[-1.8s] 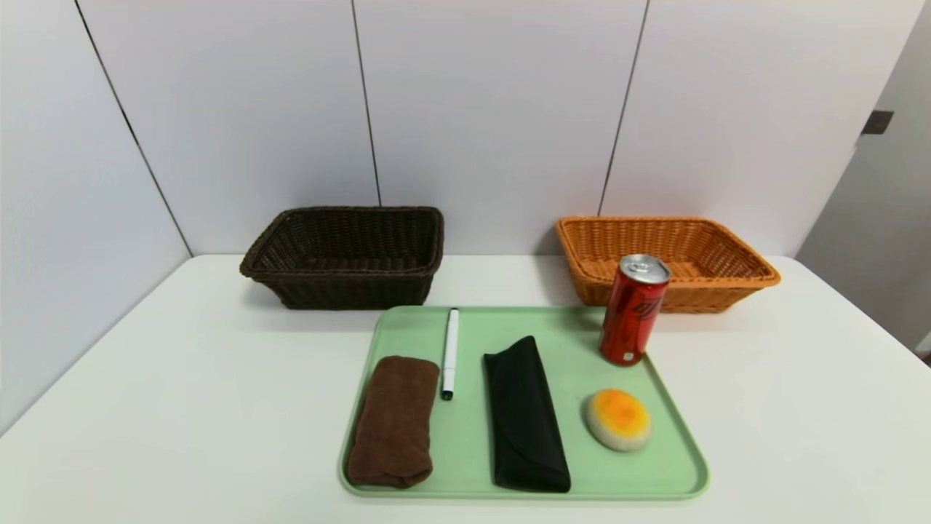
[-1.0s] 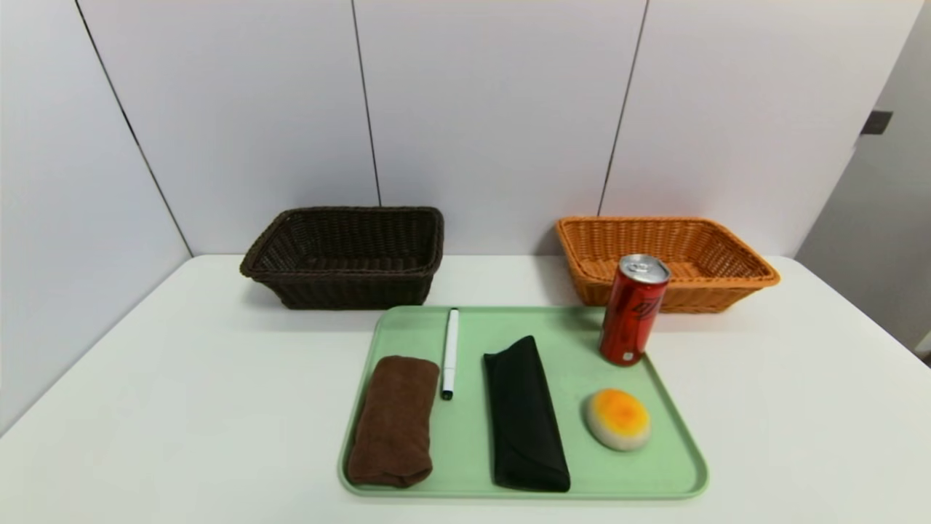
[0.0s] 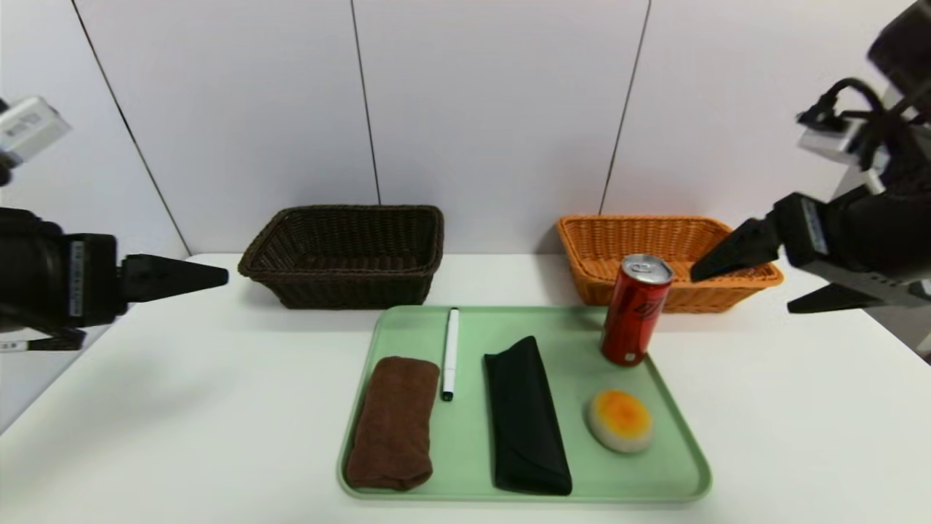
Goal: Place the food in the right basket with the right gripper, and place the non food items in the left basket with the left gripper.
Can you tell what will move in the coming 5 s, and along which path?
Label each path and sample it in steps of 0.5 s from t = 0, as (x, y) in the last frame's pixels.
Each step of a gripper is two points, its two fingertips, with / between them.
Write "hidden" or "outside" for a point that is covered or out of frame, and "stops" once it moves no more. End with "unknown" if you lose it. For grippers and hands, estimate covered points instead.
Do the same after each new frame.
round white and orange bun: (618, 419) (618, 419) (618, 419) (618, 419) (618, 419) (618, 419) (618, 419) (666, 399) (722, 375) (778, 351) (740, 277)
robot's left gripper: (133, 274)/(215, 271) (203, 298)/(285, 298) (210, 305)/(292, 303) (213, 305)/(293, 303) (213, 308)/(294, 306) (218, 308)/(297, 306) (219, 308)/(298, 306) (217, 308)/(297, 306) (215, 309)/(295, 307) (217, 305)/(297, 303) (222, 297)/(301, 289)
robot's right gripper: (706, 273)/(795, 300) (636, 364)/(734, 378) (592, 388)/(688, 408) (589, 404)/(678, 425) (581, 401)/(668, 422) (576, 403)/(662, 424) (586, 408)/(657, 425) (624, 421)/(627, 422) (643, 415)/(646, 416) (754, 369)/(757, 370) (789, 147)/(791, 148)

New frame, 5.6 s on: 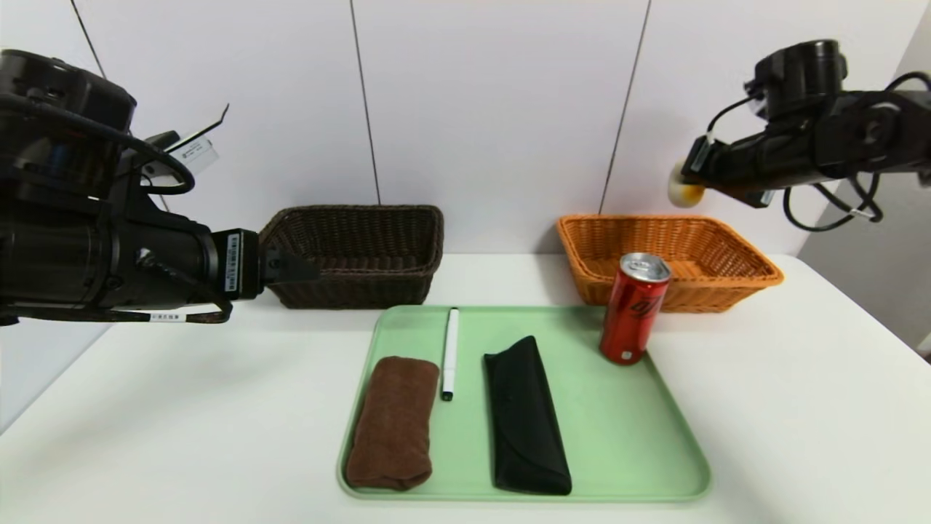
round white and orange bun: (687, 185) (662, 225) (658, 240) (659, 249) (660, 258) stops
robot's left gripper: (238, 283)/(314, 273) (250, 292)/(325, 283) (259, 291)/(332, 283) (260, 294)/(333, 285) (260, 293)/(333, 283) (253, 304)/(327, 291) (242, 312)/(318, 300) (235, 318)/(311, 304) stops
robot's right gripper: (696, 178)/(698, 178) (665, 224)/(667, 224) (657, 236)/(666, 239) (647, 228)/(683, 241) (653, 201)/(703, 220) (657, 174)/(721, 197) (674, 246)/(747, 248) (687, 324)/(761, 317) (655, 346)/(728, 338) (626, 338)/(696, 332) (606, 335)/(673, 331)

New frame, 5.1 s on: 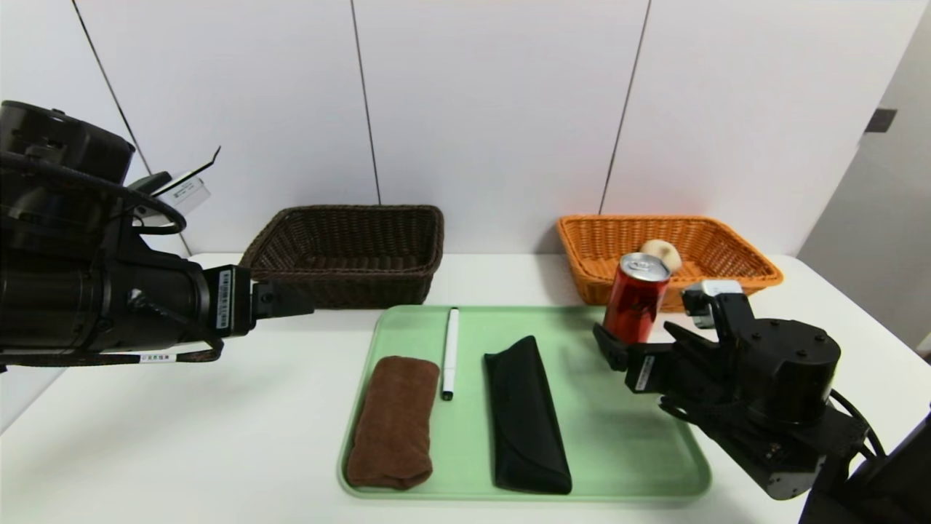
red soda can: (634, 309) (634, 309) (634, 309) (633, 304) (630, 302) (639, 298) (659, 278) (679, 164) (649, 175) (627, 199) (617, 218)
robot's right gripper: (604, 331)/(670, 328) (603, 321)/(668, 321) (596, 307)/(660, 308) (604, 309)/(645, 309) (602, 307)/(635, 307) (608, 303)/(642, 303) (620, 296)/(658, 294) (634, 175)/(672, 179) (621, 181)/(654, 184) (608, 202)/(638, 204) (599, 222)/(627, 223)

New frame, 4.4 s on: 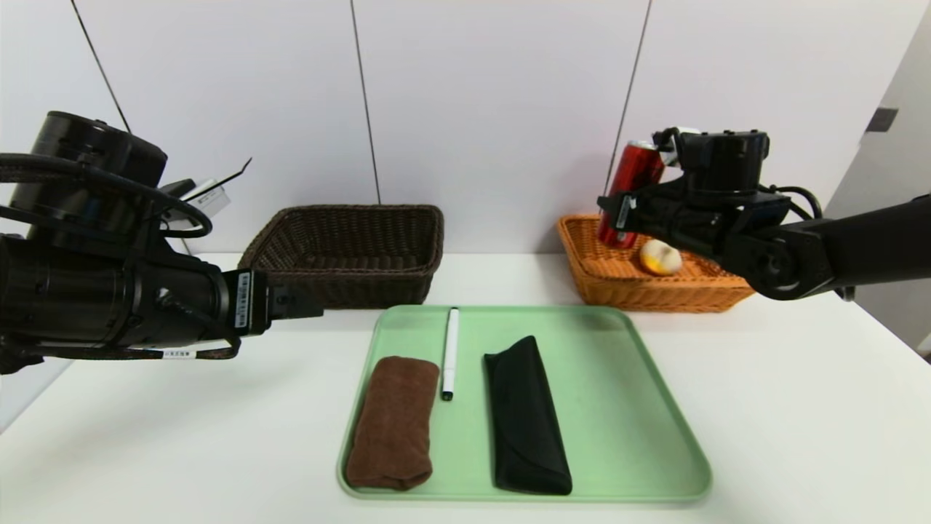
red soda can: (630, 195) (618, 215) (617, 228) stops
robot's left gripper: (241, 322)/(317, 310) (248, 320)/(323, 309) (256, 316)/(329, 305) (258, 315)/(331, 304) (256, 299)/(330, 287) (242, 314)/(325, 304) (289, 358)/(383, 363) (345, 379)/(435, 383) (355, 406)/(441, 412) (354, 428)/(437, 437) (357, 429)/(439, 438)
robot's right gripper: (610, 199)/(641, 201) (599, 220)/(627, 221) (601, 225)/(629, 226) (595, 222)/(639, 224) (613, 184)/(668, 186) (649, 186)/(716, 194) (645, 254)/(720, 265) (639, 274)/(714, 283) (638, 279)/(713, 288) (644, 282)/(720, 291) (650, 285)/(726, 294)

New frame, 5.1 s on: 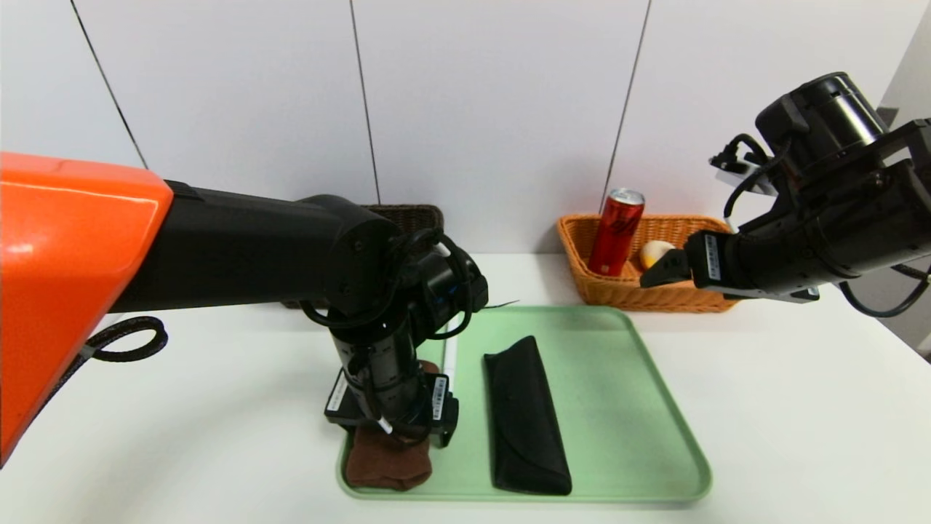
folded brown towel: (394, 422) (396, 423) (400, 415) (374, 279) (293, 177) (304, 187) (308, 222) (312, 234) (315, 240) stops
robot's left gripper: (358, 428)/(440, 437) (374, 428)/(432, 434) (395, 421)/(412, 422) (384, 291)/(400, 287) (291, 187)/(304, 181) (307, 200)/(318, 195) (308, 235)/(318, 231) (306, 245)/(329, 236) (295, 243)/(337, 227) (316, 210)/(375, 189) (405, 307)/(494, 286)

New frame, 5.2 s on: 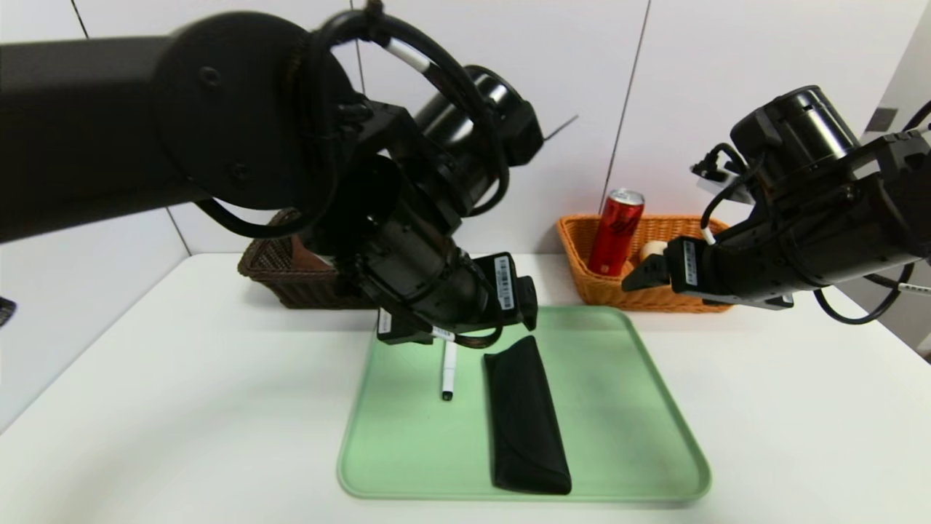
black glasses case: (525, 416) (525, 416) (525, 416) (525, 416) (525, 416) (525, 416) (524, 416) (527, 409) (535, 395) (499, 328) (432, 224)
robot's left gripper: (434, 336)/(527, 321) (464, 379)/(557, 378) (477, 392)/(565, 397) (485, 397)/(568, 406) (486, 398)/(567, 409) (486, 401)/(566, 414) (496, 401)/(553, 412) (518, 395)/(544, 400) (527, 377)/(549, 381) (522, 355)/(544, 358) (432, 224)/(453, 220)
robot's right gripper: (632, 289)/(707, 300) (673, 326)/(754, 322) (701, 347)/(786, 339) stops

